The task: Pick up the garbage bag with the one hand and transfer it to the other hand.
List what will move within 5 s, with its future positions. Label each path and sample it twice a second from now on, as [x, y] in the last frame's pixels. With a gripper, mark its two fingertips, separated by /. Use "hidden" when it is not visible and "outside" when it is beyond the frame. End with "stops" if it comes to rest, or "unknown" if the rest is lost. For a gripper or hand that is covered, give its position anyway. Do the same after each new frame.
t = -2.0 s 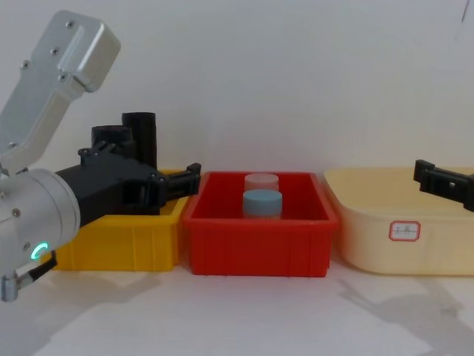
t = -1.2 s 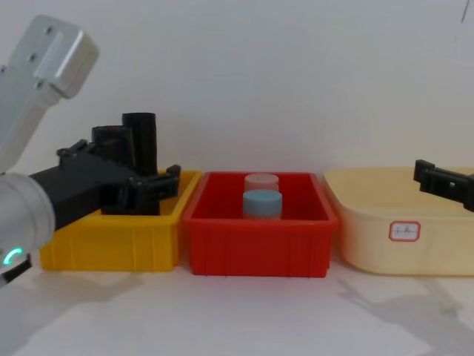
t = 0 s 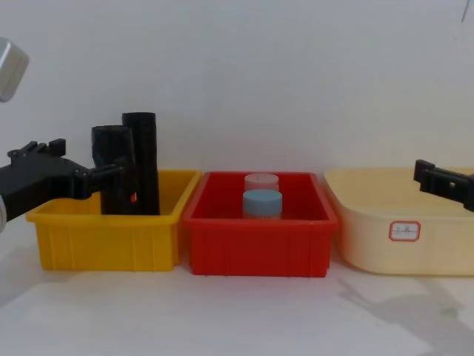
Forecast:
black garbage bag roll: [117, 190] [117, 190] [117, 190] [117, 190] [116, 190] [116, 190] [115, 185] [108, 163] [115, 107] [148, 62] [208, 53]
robot's left gripper: [65, 142]/[122, 162] [63, 149]/[119, 165] [67, 146]/[122, 161] [70, 146]/[123, 160] [78, 152]/[129, 165] [88, 156]/[137, 169] [100, 153]/[136, 161] [98, 131]/[125, 138] [97, 62]/[127, 70] [134, 15]/[164, 24] [191, 1]/[220, 8]

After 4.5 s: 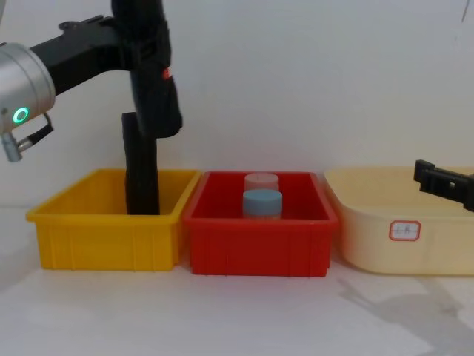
black garbage bag roll: [148, 62] [208, 53] [273, 62] [331, 91] [356, 116] [347, 120] [340, 121] stops
robot's left gripper: [134, 15]/[164, 24] [191, 1]/[220, 8] [259, 7]/[288, 11] [321, 44]/[348, 42] [341, 74]/[366, 69] [332, 80]/[356, 75] [324, 81]/[348, 75] stops
robot's right gripper: [416, 170]/outside [416, 170]/outside [416, 170]/outside [416, 170]/outside [416, 170]/outside [416, 170]/outside [414, 169]/outside [396, 171]/[456, 148] [359, 159]/[415, 131] [331, 148]/[386, 119] [333, 159]/[386, 129]

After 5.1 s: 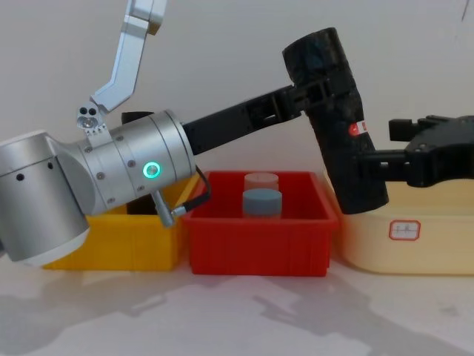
black garbage bag roll: [336, 121] [336, 121] [336, 121] [336, 121] [336, 121] [337, 120] [340, 118] [364, 106] [410, 92] [472, 94] hidden
robot's left gripper: [322, 81]/[345, 76] [322, 81]/[345, 76] [322, 81]/[345, 76] [322, 81]/[345, 76] [322, 81]/[345, 76] [322, 81]/[345, 76] [320, 81]/[348, 75] [312, 84]/[355, 73] stops
robot's right gripper: [334, 160]/[387, 130] [322, 168]/[373, 136] [317, 171]/[368, 138] [318, 169]/[368, 137] [313, 176]/[364, 146] [318, 175]/[352, 156] [324, 171]/[349, 157] [341, 159]/[366, 146] [394, 135]/[418, 121] outside outside

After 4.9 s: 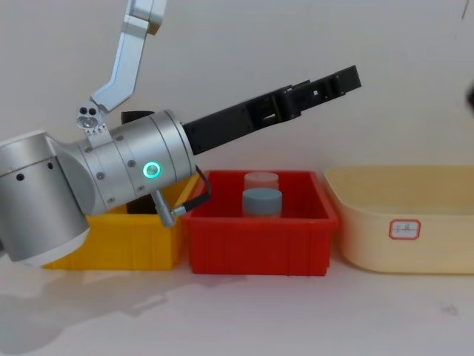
robot's left gripper: [312, 84]/[355, 73] [312, 84]/[355, 73] [304, 82]/[348, 73] [260, 82]/[306, 77] [194, 87]/[241, 85] [118, 95]/[169, 94] [57, 101]/[112, 101] [38, 104]/[95, 103] [32, 104]/[89, 104] stops
robot's right gripper: outside outside outside [429, 125]/outside [361, 125]/[404, 102] [311, 133]/[351, 110] [268, 148]/[305, 126] [251, 159]/[288, 137] [249, 173]/[284, 151] [249, 185]/[284, 165] [247, 189]/[282, 171]

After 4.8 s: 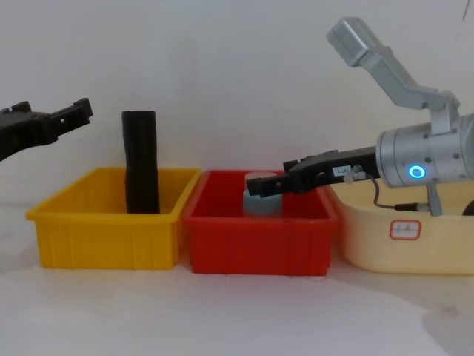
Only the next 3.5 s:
toothpick jar with blue lid: [262, 222] [262, 222] [264, 222] [265, 221] [271, 204] [282, 174] [347, 126] [396, 157]
robot's right gripper: [248, 188]/[283, 169] [246, 193]/[280, 175] [246, 197]/[281, 180] [246, 201]/[279, 183] [251, 195]/[274, 181] [266, 149]/[290, 136] [330, 102]/[356, 91] [381, 132]/[409, 122]

